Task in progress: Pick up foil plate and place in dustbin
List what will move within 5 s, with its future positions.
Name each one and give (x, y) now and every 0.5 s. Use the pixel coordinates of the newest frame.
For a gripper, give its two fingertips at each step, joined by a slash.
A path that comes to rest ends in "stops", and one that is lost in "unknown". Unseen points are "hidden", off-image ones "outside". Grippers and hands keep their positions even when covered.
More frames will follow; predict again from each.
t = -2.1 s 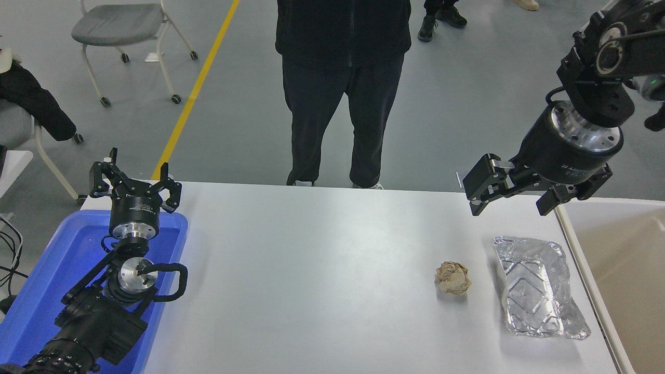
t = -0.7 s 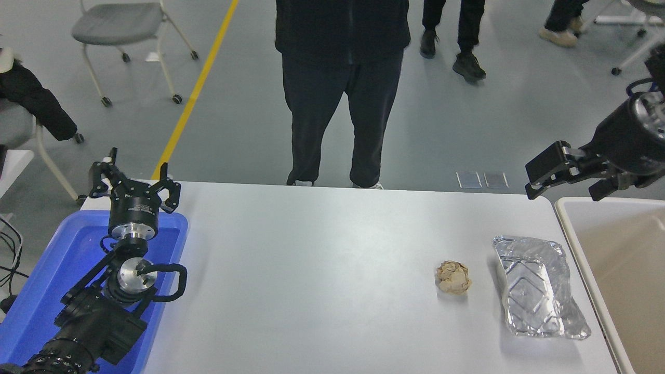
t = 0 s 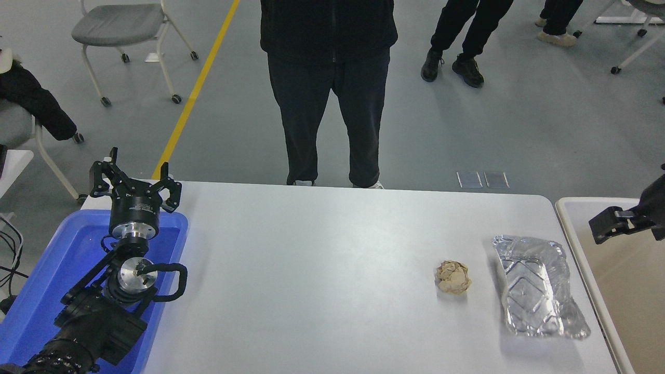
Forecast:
silver foil plate: (536, 288) (536, 288) (536, 288) (536, 288) (536, 288) (540, 286) (552, 264) (588, 208) (632, 141) hidden hidden
robot's right gripper: (601, 242)/(658, 239) (576, 266)/(625, 263) (559, 280)/(605, 278) (555, 289)/(600, 288) (560, 291)/(573, 291) (570, 293)/(570, 293) (576, 270)/(576, 270) (628, 209)/(628, 209) outside outside outside

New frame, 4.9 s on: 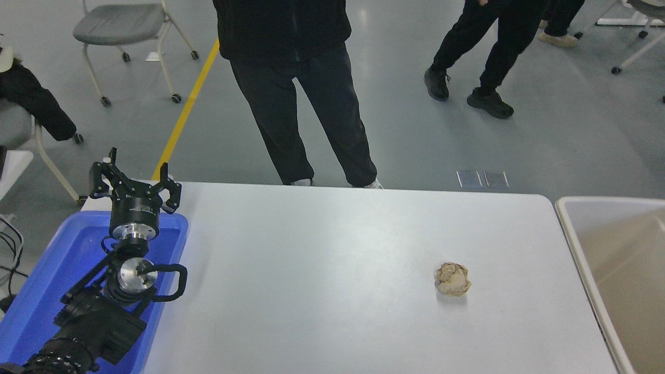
silver foil plate: hidden (664, 195) (664, 221) (646, 258) hidden hidden hidden hidden hidden hidden hidden
robot's right gripper: outside outside outside outside outside outside (650, 157)/outside (616, 148)/(652, 181) (558, 154)/(608, 170) (495, 172)/(548, 176) (466, 208)/(521, 207)

